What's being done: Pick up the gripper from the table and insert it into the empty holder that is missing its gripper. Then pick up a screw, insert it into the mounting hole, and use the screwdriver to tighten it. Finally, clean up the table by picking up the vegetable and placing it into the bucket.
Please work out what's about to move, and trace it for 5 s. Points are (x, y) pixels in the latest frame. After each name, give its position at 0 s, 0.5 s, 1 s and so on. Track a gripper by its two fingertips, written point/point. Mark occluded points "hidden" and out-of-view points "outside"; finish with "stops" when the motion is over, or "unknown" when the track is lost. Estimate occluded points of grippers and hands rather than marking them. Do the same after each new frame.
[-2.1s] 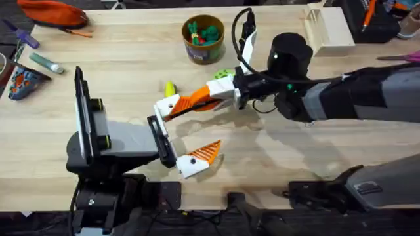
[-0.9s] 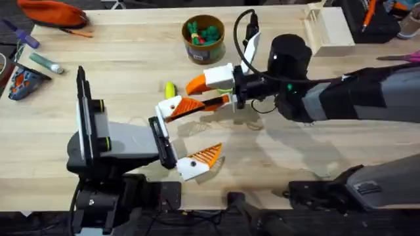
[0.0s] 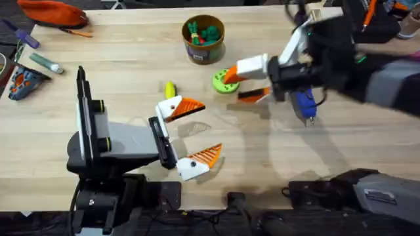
right gripper: (223, 83)/(238, 99) (251, 60)/(281, 56) (233, 80)/(241, 75) (230, 85)/(249, 73) (230, 86)/(243, 77) (230, 85)/(239, 79) (231, 83)/(235, 81) (232, 82)/(234, 81) (232, 81)/(235, 80) (233, 78)/(236, 77) (234, 75)/(236, 74)

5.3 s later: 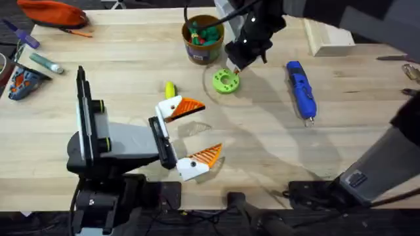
small black screw: (235, 75) (241, 62) hidden hidden hidden hidden hidden hidden hidden hidden hidden
right gripper: (234, 73)/(237, 72) (235, 60)/(238, 59) (205, 65)/(208, 64) (181, 90)/(184, 88) (183, 95)/(185, 94) (184, 100)/(186, 99) (180, 101)/(182, 99) (177, 101)/(180, 100) (177, 103)/(179, 101) (175, 104)/(177, 102) (173, 105)/(175, 104)

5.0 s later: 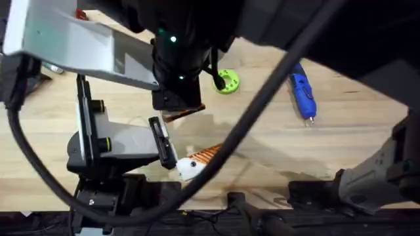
right gripper: (173, 105)/(175, 104) (173, 105)/(175, 104) (173, 106)/(175, 104) (173, 106)/(175, 104) (173, 106)/(175, 104) (173, 106)/(175, 104) (173, 107)/(175, 105) (173, 109)/(175, 103) (174, 117)/(175, 96) (178, 120)/(182, 88) (186, 112)/(199, 81)

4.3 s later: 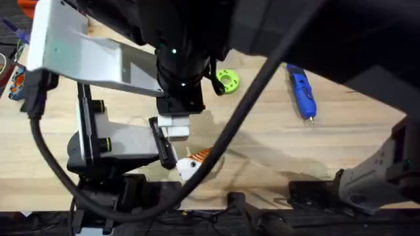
orange and white gripper finger: hidden hidden hidden (178, 108) (178, 108) (178, 108) (178, 108) (178, 108) (184, 119) (186, 124) (186, 126)
small black screw: hidden hidden hidden (173, 106) (173, 106) (173, 106) (173, 106) (173, 106) (177, 118) (179, 124) (179, 126)
left gripper: (205, 106)/(222, 143) (205, 106)/(222, 143) (205, 106)/(222, 143) (205, 106)/(222, 143) (205, 106)/(222, 143) (205, 106)/(222, 143) (205, 106)/(222, 143) (205, 106)/(222, 143) (210, 117)/(217, 132) (213, 122)/(214, 126) (213, 123)/(214, 125)
right gripper: (175, 123)/(175, 90) (183, 115)/(192, 84) (190, 107)/(209, 77) (205, 98)/(232, 71) (231, 86)/(263, 65) (251, 76)/(287, 61) (251, 76)/(287, 61) (251, 76)/(287, 61) (251, 76)/(287, 61) (251, 76)/(287, 61) (255, 75)/(291, 61)

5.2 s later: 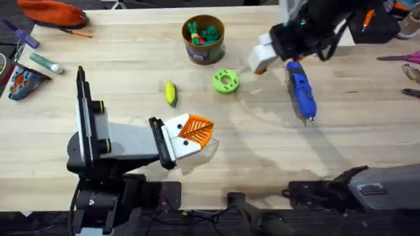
blue electric screwdriver: (302, 91) (302, 91) (302, 91) (302, 91) (302, 91) (300, 91) (302, 82) (303, 37) (280, 24) (249, 20) (219, 16)
right gripper: (258, 74)/(294, 60) (281, 73)/(317, 68) (287, 80)/(320, 76) (283, 89)/(314, 83) (284, 89)/(311, 84) (291, 87)/(309, 84) (293, 73)/(311, 71) (294, 16)/(318, 12) (272, 3)/(291, 0) (244, 2)/(256, 0) (216, 0)/(222, 0)

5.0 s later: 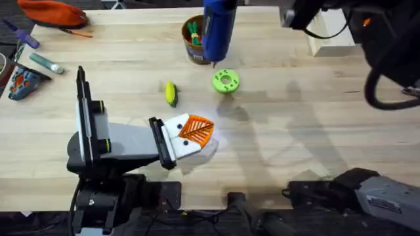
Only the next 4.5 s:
blue electric screwdriver: (219, 16) (198, 31) (177, 46) (167, 56) (158, 64) (155, 67) (155, 73) (155, 78) (154, 80) (153, 82)
right gripper: (216, 0)/(222, 0) (194, 11)/(195, 29) (172, 23)/(169, 58) (164, 40)/(158, 75) (154, 49)/(149, 86) (149, 51)/(147, 88) (150, 57)/(149, 93) (151, 62)/(150, 98) (149, 64)/(149, 101) (148, 66)/(148, 104)

